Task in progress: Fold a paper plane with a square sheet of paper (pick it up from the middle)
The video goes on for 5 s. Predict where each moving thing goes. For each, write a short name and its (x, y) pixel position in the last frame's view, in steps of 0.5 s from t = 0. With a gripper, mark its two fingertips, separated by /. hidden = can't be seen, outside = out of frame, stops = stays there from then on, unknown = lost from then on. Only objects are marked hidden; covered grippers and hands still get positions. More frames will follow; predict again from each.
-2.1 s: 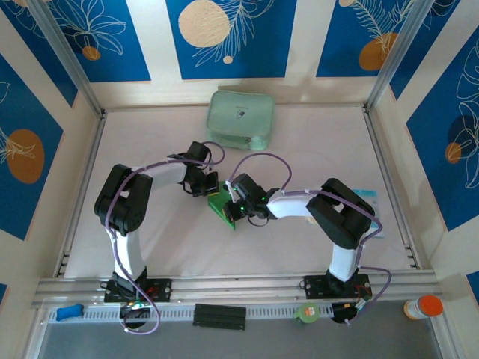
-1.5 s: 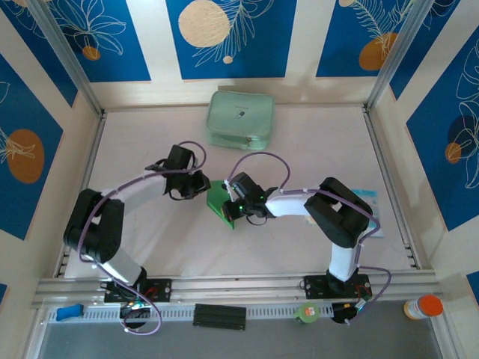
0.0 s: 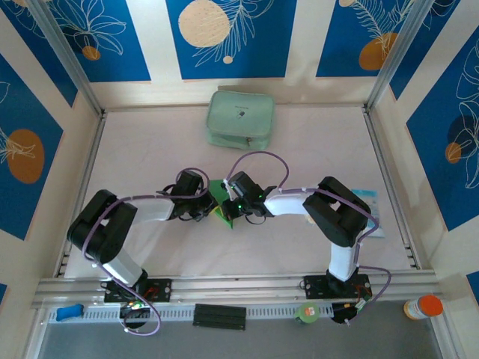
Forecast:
robot's right gripper: (225, 209)/(225, 209) (225, 209)/(225, 209) (226, 209)/(227, 209) (228, 202)/(235, 202) (224, 218)/(225, 218) (225, 221)/(226, 221) (227, 222)/(227, 222) (228, 222)/(228, 222) (229, 222)/(229, 222) (235, 227)/(236, 227) (231, 218)/(232, 218)

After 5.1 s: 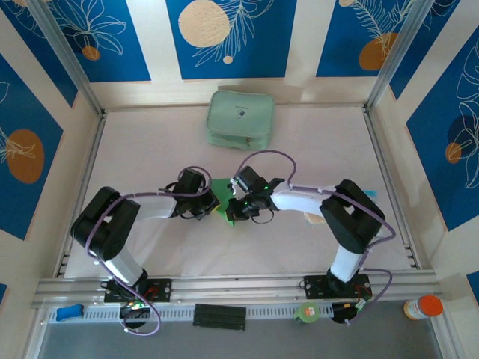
robot's left gripper: (217, 206)/(218, 205) (217, 205)/(217, 205) (216, 201)/(219, 199) (222, 205)/(223, 204) (224, 211)/(224, 211) (224, 210)/(224, 209) (224, 209)/(224, 209) (223, 204)/(225, 203) (221, 203)/(223, 202) (219, 203)/(221, 202) (203, 191)/(205, 190)

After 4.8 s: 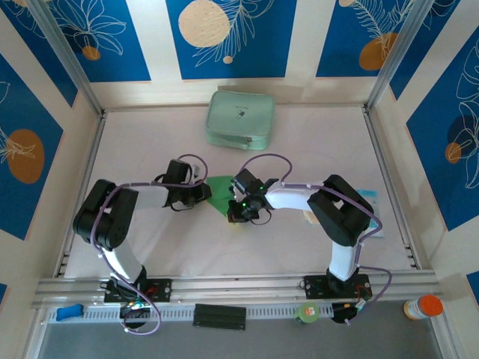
robot's left gripper: (209, 195)/(211, 194) (202, 183)/(204, 182) (216, 202)/(217, 202) (219, 201)/(220, 201) (218, 204)/(219, 203) (218, 203)/(221, 201) (205, 194)/(214, 187) (204, 205)/(212, 198) (210, 206)/(215, 201) stops
robot's right gripper: (233, 220)/(233, 220) (233, 220)/(233, 220) (231, 216)/(231, 216) (230, 214)/(230, 214) (232, 215)/(232, 215) (246, 222)/(246, 222) (233, 205)/(234, 205) stops

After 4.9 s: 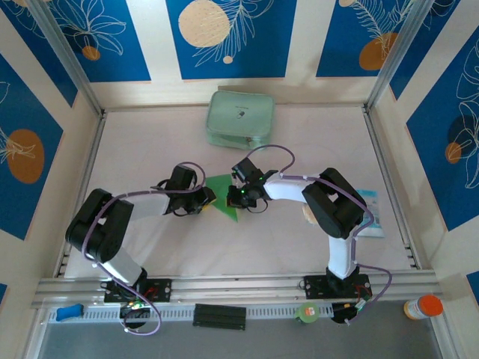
green folded paper: (222, 194) (223, 194) (223, 194) (222, 193) (220, 191) (218, 193) (215, 195) (213, 197) stops
robot's left gripper: (208, 204)/(214, 199) (211, 202)/(215, 198) (214, 199)/(218, 196) (216, 196)/(216, 196) (214, 192)/(214, 192) (213, 195)/(214, 194) (198, 189)/(203, 183) (207, 201)/(210, 198) (208, 202)/(209, 200) stops

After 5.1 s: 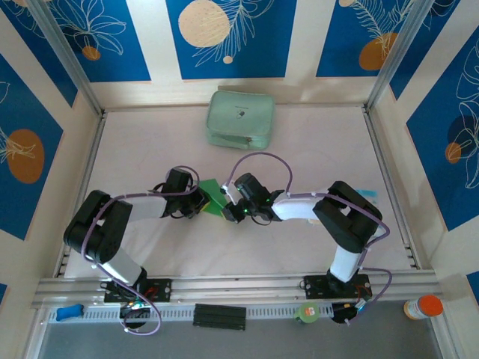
robot's left gripper: (207, 204)/(208, 203) (207, 204)/(208, 203) (207, 204)/(208, 203) (208, 201)/(212, 198) (212, 203)/(216, 198) (212, 204)/(218, 198) (211, 204)/(218, 198) (210, 204)/(218, 197) (219, 192)/(221, 190) (222, 195)/(224, 194) (223, 196)/(225, 195)

